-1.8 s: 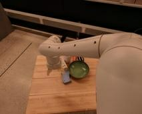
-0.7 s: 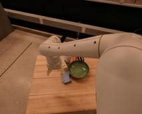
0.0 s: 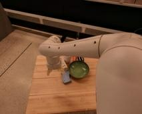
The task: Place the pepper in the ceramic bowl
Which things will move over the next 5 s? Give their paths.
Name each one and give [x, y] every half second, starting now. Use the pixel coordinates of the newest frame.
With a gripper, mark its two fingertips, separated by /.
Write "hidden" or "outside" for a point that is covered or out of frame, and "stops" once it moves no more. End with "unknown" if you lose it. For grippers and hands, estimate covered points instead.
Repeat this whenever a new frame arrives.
robot's right gripper: [49, 75]/[63, 74] [50, 74]/[63, 72] [56, 61]/[68, 58] [63, 53]/[74, 50] [72, 45]/[84, 41] [76, 44]/[86, 41] [77, 44]/[88, 41] [80, 43]/[90, 39] [77, 49]/[86, 46] [73, 50]/[80, 47] [69, 51]/[77, 48]

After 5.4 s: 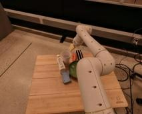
white labelled bottle: [61, 64] [60, 65] [58, 65] stops
robot's right gripper: [69, 52]/[76, 48] [68, 53]/[75, 50] [66, 56]/[73, 53] [68, 57]/[75, 54] [69, 58]/[76, 54] [68, 58]/[75, 54] [67, 57]/[73, 53] [67, 59]/[73, 55] [68, 59]/[74, 55] [68, 60]/[75, 56] [69, 61]/[74, 58]

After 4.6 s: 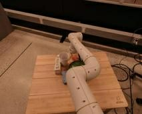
red pepper: [75, 58] [75, 59] [74, 59] [76, 58] [78, 53] [77, 49] [76, 49] [76, 50] [76, 52] stops
robot's right gripper: [68, 61]/[75, 57] [69, 61]/[74, 59] [71, 59]/[72, 59] [73, 56]/[74, 56] [76, 49]/[76, 49] [74, 46]/[74, 46] [74, 47]/[74, 46] [72, 48]/[73, 47] [74, 50]/[75, 50] stops

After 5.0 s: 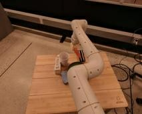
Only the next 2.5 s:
red pepper: [77, 52] [77, 52] [75, 52] [73, 52] stops
robot's right gripper: [74, 50]/[74, 50] [74, 50]/[75, 49] [72, 49]/[72, 49] [69, 51]/[70, 51] stops

